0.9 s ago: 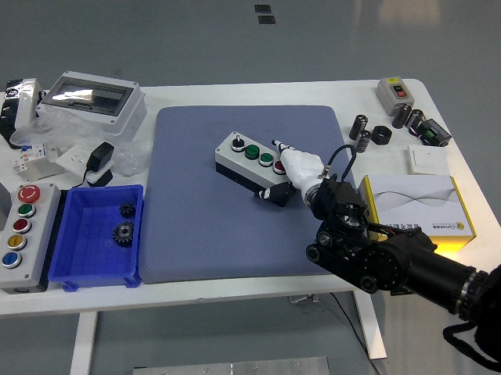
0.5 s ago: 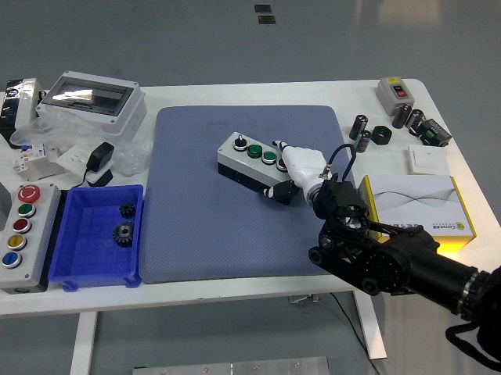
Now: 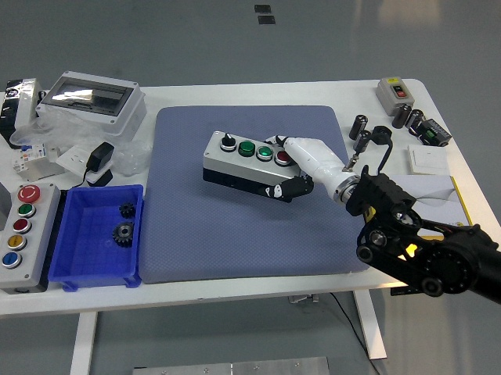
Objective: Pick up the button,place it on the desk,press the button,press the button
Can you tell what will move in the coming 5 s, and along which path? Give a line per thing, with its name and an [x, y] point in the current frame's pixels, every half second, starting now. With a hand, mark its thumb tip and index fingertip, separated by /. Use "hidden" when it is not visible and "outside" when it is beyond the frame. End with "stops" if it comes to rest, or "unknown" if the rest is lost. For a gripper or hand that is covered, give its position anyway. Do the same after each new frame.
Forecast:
grey button box with four controls: [251, 166] [265, 214] [276, 213] [275, 206] [277, 205] [280, 205] stops
white five-fingered robot hand: [261, 191]/[265, 141] [284, 234]/[265, 186] [290, 233]/[278, 187] [294, 226]/[276, 179] [297, 224]/[277, 178] [300, 222]/[281, 177] [302, 220]/[283, 175] [306, 222]/[285, 176] [323, 187]/[306, 142] [324, 183]/[300, 144] [316, 185]/[293, 163]

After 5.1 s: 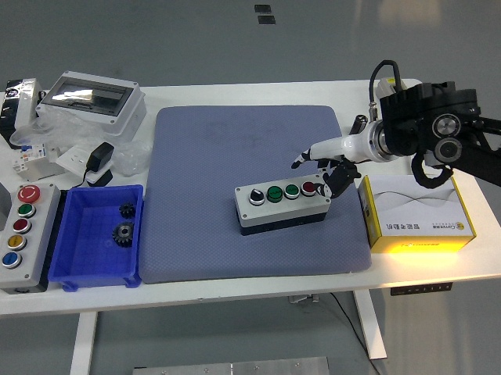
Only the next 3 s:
white five-fingered robot hand: [315, 186]/[292, 167] [316, 200]/[295, 184] [314, 205]/[295, 187] [301, 189]/[282, 166] [268, 143]/[246, 113] [254, 95]/[233, 55] outside

